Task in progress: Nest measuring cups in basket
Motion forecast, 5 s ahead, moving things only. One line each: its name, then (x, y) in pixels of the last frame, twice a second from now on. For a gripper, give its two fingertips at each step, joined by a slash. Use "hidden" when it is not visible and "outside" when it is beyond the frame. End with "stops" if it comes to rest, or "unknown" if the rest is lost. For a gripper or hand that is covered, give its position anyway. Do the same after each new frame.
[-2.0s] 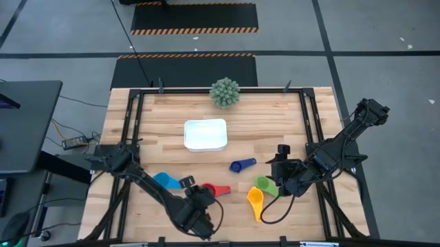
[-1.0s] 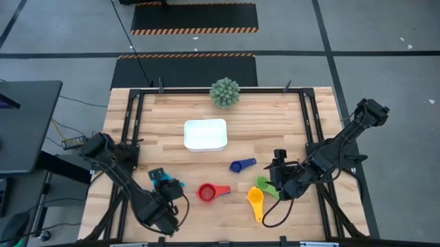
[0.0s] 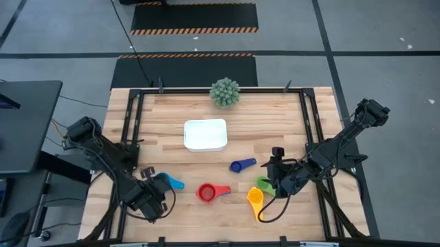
light blue measuring cup: (167, 181) (167, 181) (168, 181) (170, 181) (187, 181) (207, 184) (212, 188) stops
robot's left gripper: (162, 185)/(164, 193) (162, 184)/(164, 193) (162, 186)/(163, 191) (165, 188)/(165, 189) (184, 188)/(185, 188) (213, 194)/(214, 195) (212, 197)/(212, 198) (210, 194)/(212, 201) (214, 192)/(215, 198) (233, 195)/(232, 201) (239, 189)/(237, 200)
robot's right gripper: (262, 179)/(261, 167) (262, 182)/(261, 169) (262, 183)/(261, 171) (262, 183)/(261, 171) (262, 183)/(261, 171) (262, 184)/(261, 171) (262, 184)/(261, 171) (261, 190)/(259, 178) (258, 200)/(256, 188) (261, 203)/(260, 192) (266, 206)/(266, 195)

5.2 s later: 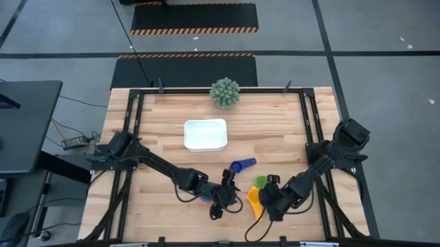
yellow measuring cup: (256, 202) (240, 194) (241, 194) (241, 194) (241, 194) (242, 193) (244, 192) (249, 189) (247, 189) (234, 193) (216, 191)
robot's left gripper: (240, 192)/(237, 202) (239, 194)/(236, 204) (240, 191)/(238, 201) (240, 192)/(237, 201) (234, 187)/(231, 196) (238, 189)/(235, 195) (237, 194)/(236, 195) (241, 192)/(241, 192) (244, 192)/(244, 192) (228, 203)/(228, 203) (212, 199)/(212, 199)
robot's right gripper: (264, 204)/(264, 193) (248, 190)/(247, 179) (262, 187)/(261, 176) (269, 188)/(269, 177) (269, 190)/(269, 178) (269, 190)/(269, 179) (269, 191)/(269, 179) (268, 191)/(268, 180) (271, 188)/(270, 176) (271, 183)/(271, 171) (269, 189)/(268, 177)

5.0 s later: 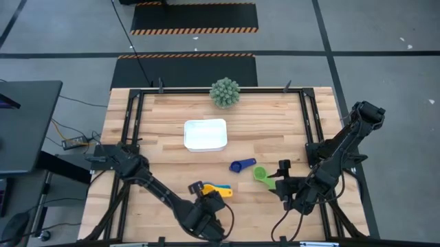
robot's left gripper: (212, 199)/(212, 199) (211, 196)/(212, 196) (209, 191)/(213, 197) (213, 183)/(214, 189) (230, 173)/(230, 177) (232, 165)/(230, 171) (220, 162)/(218, 168) (217, 163)/(215, 170) (206, 167)/(204, 173) (192, 167)/(191, 173) (185, 168)/(183, 175)
robot's right gripper: (269, 189)/(268, 177) (271, 194)/(269, 182) (271, 194)/(269, 182) (269, 193)/(268, 180) (262, 194)/(261, 182) (263, 186)/(264, 175) (257, 180)/(260, 169) (250, 185)/(252, 174) (250, 183)/(254, 173) (256, 183)/(261, 173) (258, 188)/(261, 177)

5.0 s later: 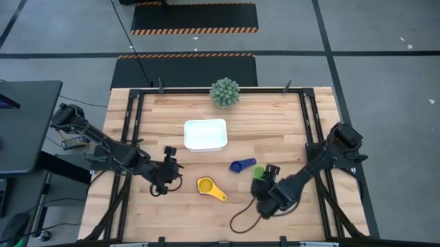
green measuring cup: (263, 178) (263, 178) (263, 178) (263, 178) (264, 177) (264, 176) (261, 176) (252, 176) (244, 176) (235, 177) (227, 180)
robot's left gripper: (185, 168)/(183, 175) (180, 170)/(178, 177) (177, 166)/(176, 173) (176, 166)/(175, 173) (176, 166)/(175, 173) (176, 166)/(175, 173) (176, 166)/(175, 173) (176, 166)/(175, 173) (176, 166)/(175, 173) (176, 166)/(175, 173) (176, 172)/(174, 179)
robot's right gripper: (258, 188)/(261, 177) (257, 184)/(260, 175) (258, 179)/(260, 173) (258, 179)/(260, 175) (262, 184)/(270, 176) (265, 186)/(275, 177) (264, 183)/(270, 177) (264, 182)/(267, 175) (255, 183)/(257, 176) (234, 181)/(237, 174) (219, 188)/(222, 180)

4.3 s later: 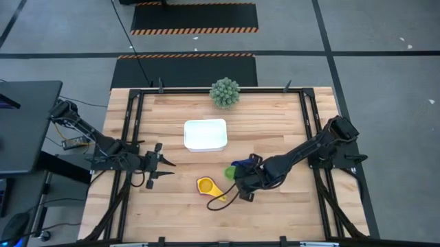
yellow measuring cup: (211, 188) (211, 188) (211, 188) (211, 188) (213, 188) (216, 189) (226, 192) hidden hidden hidden hidden
green measuring cup: (239, 176) (230, 179) (222, 182) (213, 185) (214, 186) (217, 187) (229, 190) (232, 191) hidden hidden hidden
robot's left gripper: (176, 166)/(175, 173) (176, 167)/(174, 174) (181, 176)/(177, 187) (190, 178)/(187, 190) (198, 182)/(196, 196) (209, 182)/(209, 197) (219, 187)/(221, 201) (220, 187)/(221, 202) (219, 189)/(220, 203) (218, 189)/(218, 204) (216, 188)/(216, 203)
robot's right gripper: (241, 182)/(243, 174) (226, 184)/(229, 176) (216, 192)/(219, 184) (218, 192)/(221, 183) (219, 192)/(221, 183) (222, 193)/(224, 185) (235, 199)/(237, 191) (238, 201)/(242, 193) (234, 204)/(241, 193) (239, 203)/(245, 188) (243, 201)/(244, 185)

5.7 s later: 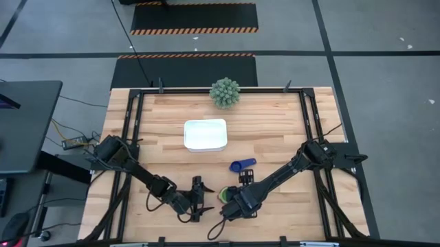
light blue measuring cup: (234, 197) (234, 197) (233, 197) (236, 195) (242, 188) (248, 185) stops
red measuring cup: (233, 197) (233, 197) (232, 197) (236, 195) (241, 188) (248, 185) stops
yellow measuring cup: (234, 196) (234, 196) (234, 196) (237, 194) (242, 188) (249, 184) stops
green measuring cup: (236, 196) (236, 196) (235, 196) (238, 193) (244, 187) (250, 183) stops
robot's left gripper: (214, 192)/(214, 208) (214, 193)/(214, 208) (214, 194)/(213, 210) (214, 194)/(213, 210) (213, 195)/(212, 210) (213, 195)/(213, 210) (214, 192)/(214, 207) (218, 177)/(218, 192) (220, 167)/(221, 182) (219, 163)/(220, 178) (219, 156)/(220, 170)
robot's right gripper: (247, 198)/(246, 183) (247, 200)/(246, 185) (244, 200)/(243, 189) (249, 196)/(248, 188) (253, 189)/(252, 181) (260, 187)/(260, 180) (260, 191)/(261, 180) (257, 180)/(258, 168) (256, 167)/(255, 156) (252, 163)/(250, 150) (250, 166)/(247, 155)

